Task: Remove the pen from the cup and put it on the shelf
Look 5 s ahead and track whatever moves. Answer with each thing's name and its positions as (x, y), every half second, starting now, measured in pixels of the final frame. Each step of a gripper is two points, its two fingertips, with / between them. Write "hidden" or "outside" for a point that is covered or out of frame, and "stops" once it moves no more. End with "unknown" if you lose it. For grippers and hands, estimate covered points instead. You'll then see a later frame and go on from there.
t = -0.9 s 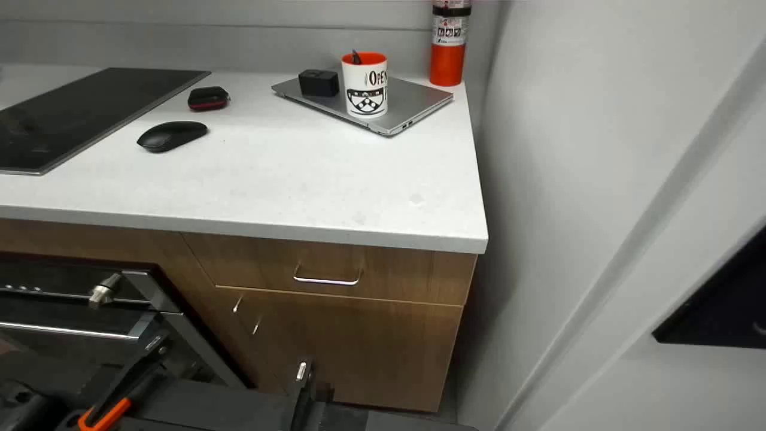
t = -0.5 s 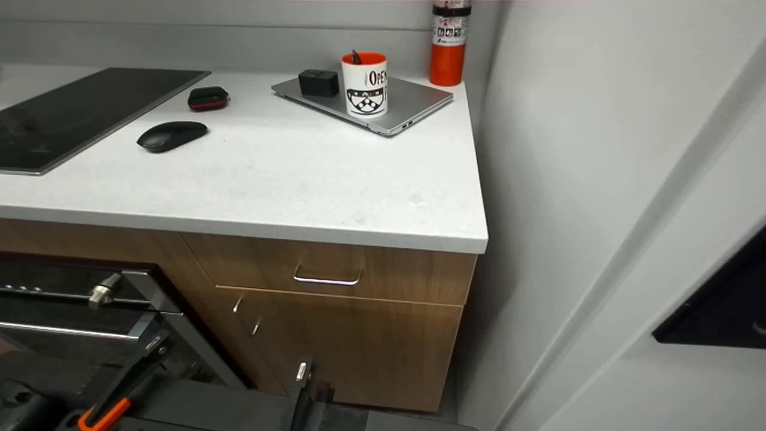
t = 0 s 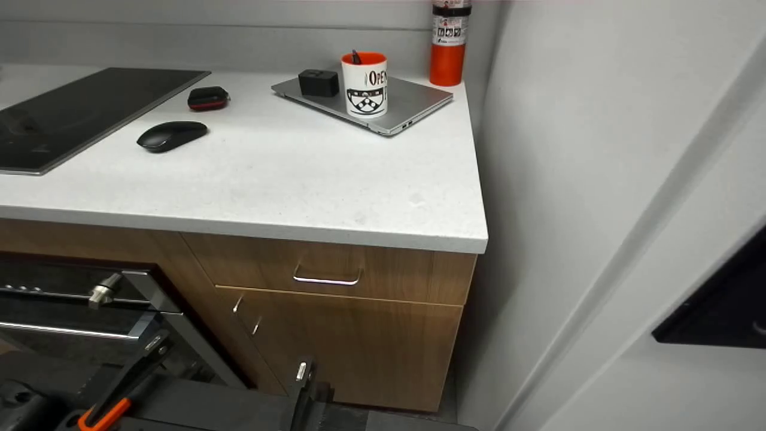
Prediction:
black pen: (365, 79) (365, 79) (365, 79) (365, 79) (365, 79) (365, 79) (365, 79) (365, 79) (365, 69) (370, 29) (371, 20)
gripper: outside (251, 3)/(170, 9) (256, 5)/(178, 11) (331, 38)/(272, 37) (347, 48)/(293, 45) (355, 53)/(304, 49) (371, 58)/(324, 52) (359, 65)/(339, 60) (358, 62)/(350, 60) (369, 9)/(359, 8) outside

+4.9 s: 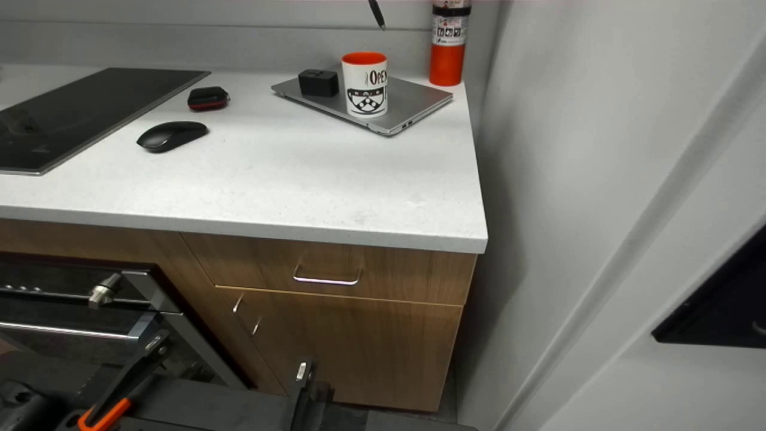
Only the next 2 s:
black pen: (372, 0) (368, 76) (368, 106) (368, 132) (369, 151)
gripper: outside (365, 65)/(354, 66) (379, 111)/(369, 114) (381, 104)/(353, 112) (392, 92)/(338, 105)

